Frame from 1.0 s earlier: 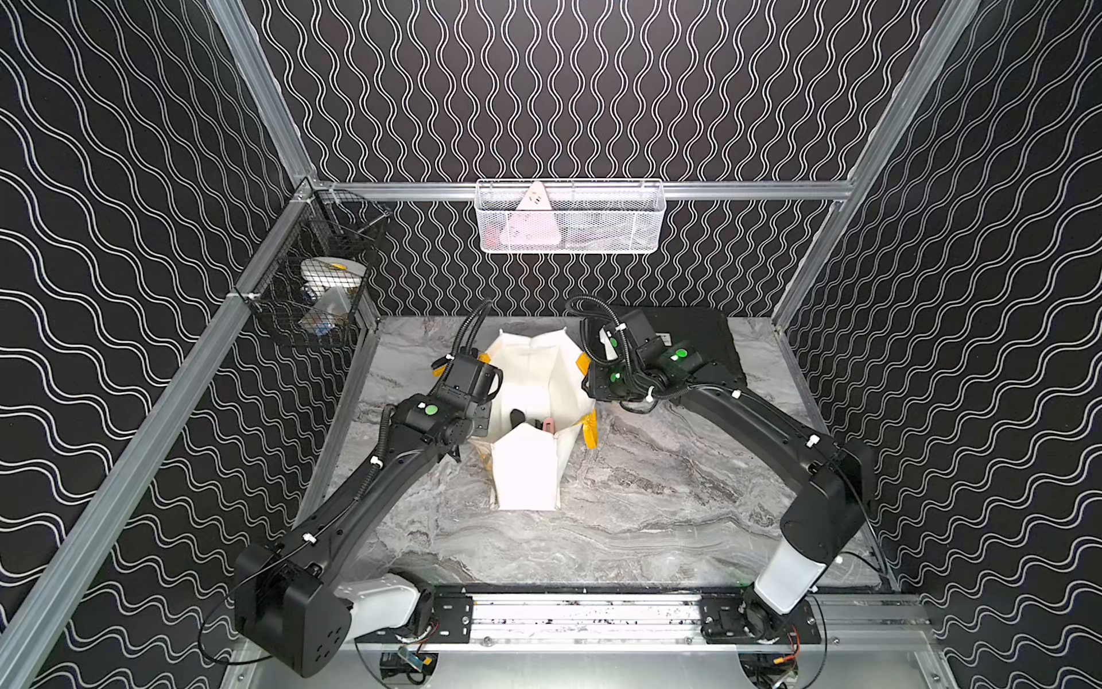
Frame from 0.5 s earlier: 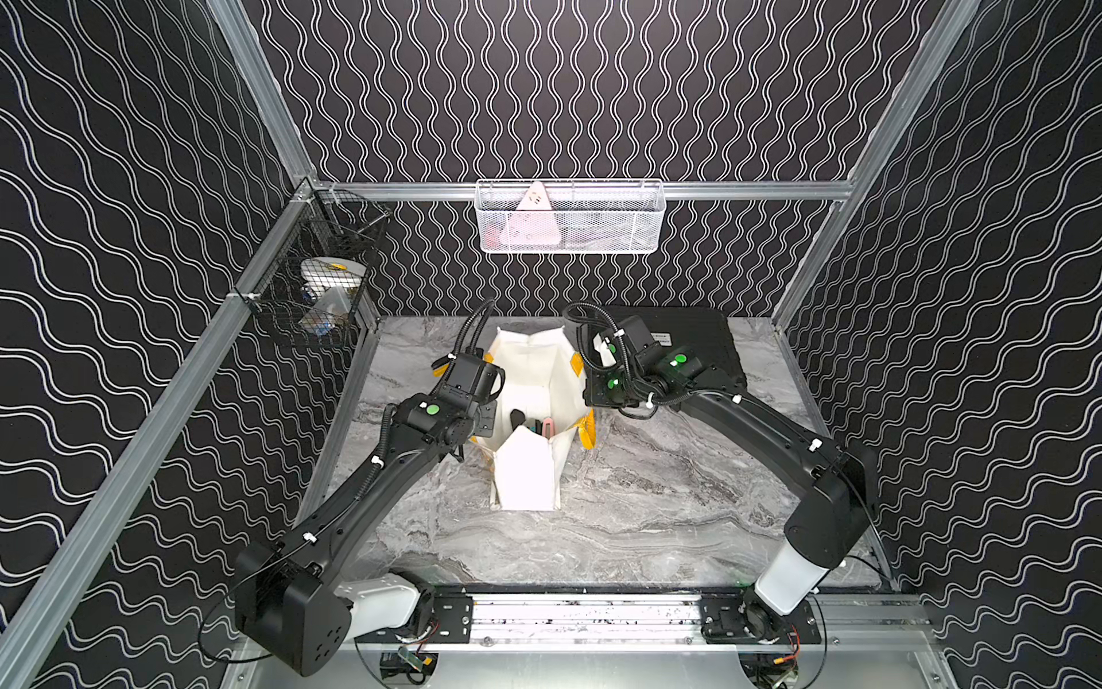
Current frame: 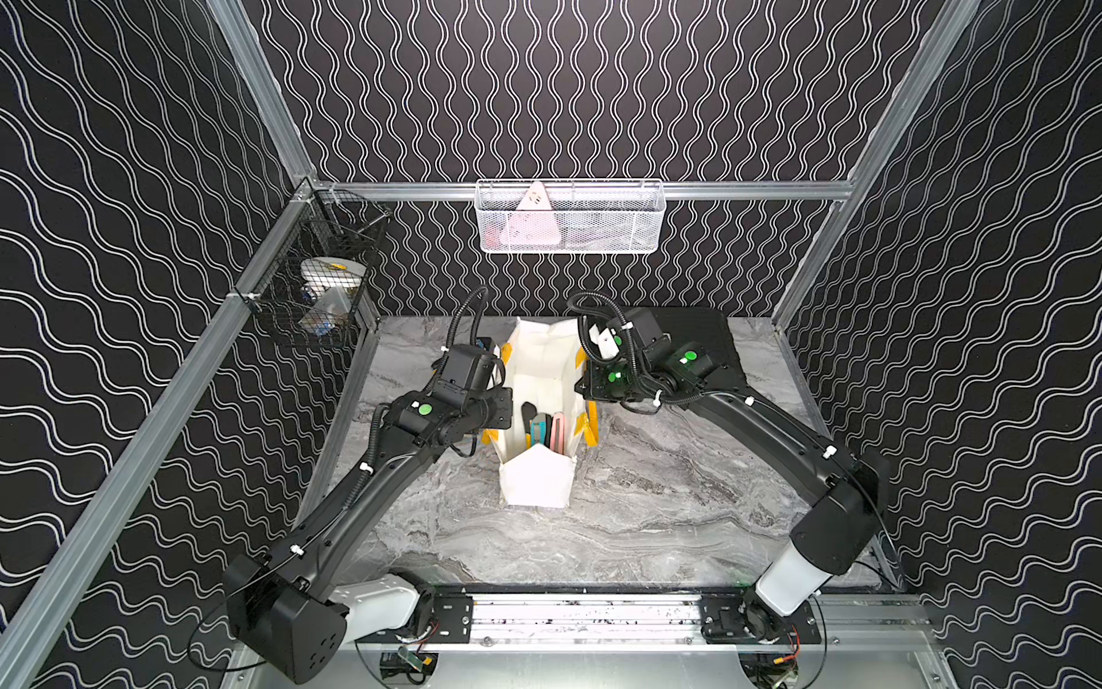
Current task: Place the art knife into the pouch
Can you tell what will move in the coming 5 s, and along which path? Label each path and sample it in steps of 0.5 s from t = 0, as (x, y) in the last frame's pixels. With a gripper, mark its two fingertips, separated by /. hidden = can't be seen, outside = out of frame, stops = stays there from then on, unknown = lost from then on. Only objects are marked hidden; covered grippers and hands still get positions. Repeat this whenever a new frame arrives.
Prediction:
white pouch with yellow handles: (541, 410) (548, 422) (552, 427) stops
robot's left gripper: (502, 402)/(504, 402) (527, 412)/(529, 412) (543, 409)/(555, 410) (502, 386)/(536, 388) (445, 425)/(476, 415) (495, 428)/(522, 418) (512, 420)/(538, 412) (503, 424)/(530, 416) stops
robot's right gripper: (575, 388)/(577, 388) (561, 394)/(563, 395) (554, 394)/(556, 395) (556, 397)/(558, 397) (558, 396)/(560, 396) (544, 394)/(567, 396) (537, 398)/(560, 397) (535, 402)/(560, 399) (531, 409)/(555, 403) (532, 410)/(547, 405) (538, 408)/(539, 407)

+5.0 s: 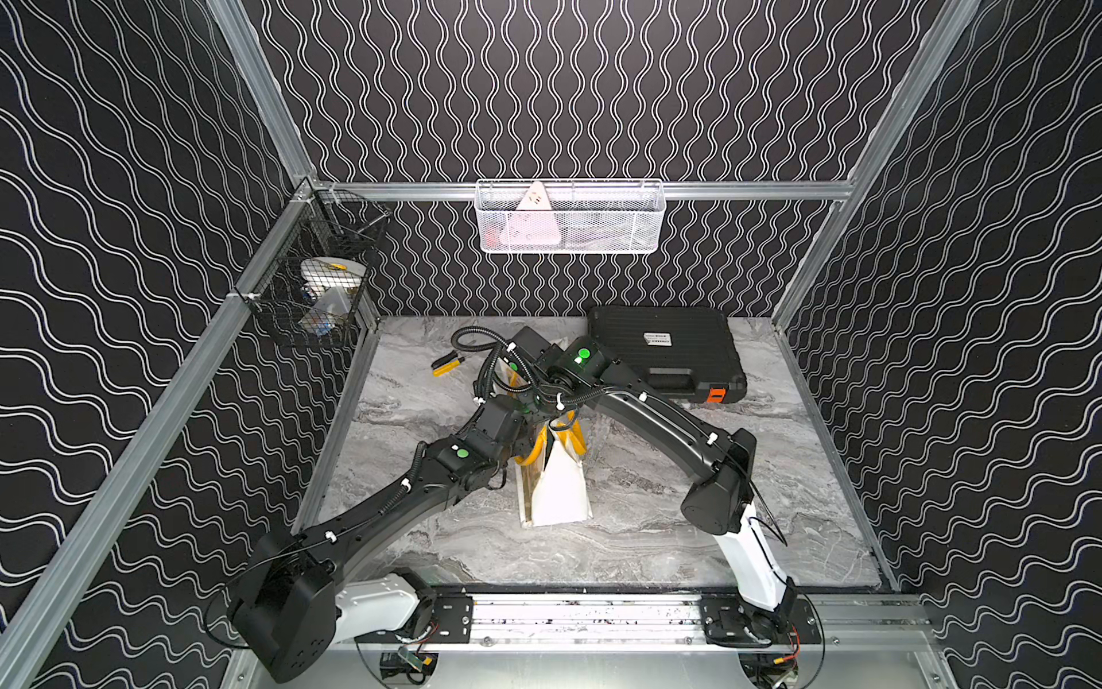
white pouch with yellow handles: (551, 432) (553, 431) (561, 422) (569, 411) stops
robot's left gripper: (500, 431)/(526, 424) (492, 421)/(521, 414) (462, 413)/(509, 403) (433, 421)/(481, 409) (443, 419)/(490, 415) (447, 419)/(492, 421) (443, 423)/(485, 428) (444, 431)/(487, 437) (440, 426)/(482, 430) (438, 402)/(479, 407) (440, 410)/(480, 414)
robot's right gripper: (538, 408)/(539, 407) (549, 402)/(552, 401) (563, 391)/(567, 390) (570, 380)/(573, 380) (562, 371)/(598, 362) (658, 386)/(707, 386) (700, 418)/(745, 423) (712, 412)/(754, 422) (707, 409)/(747, 417) stops

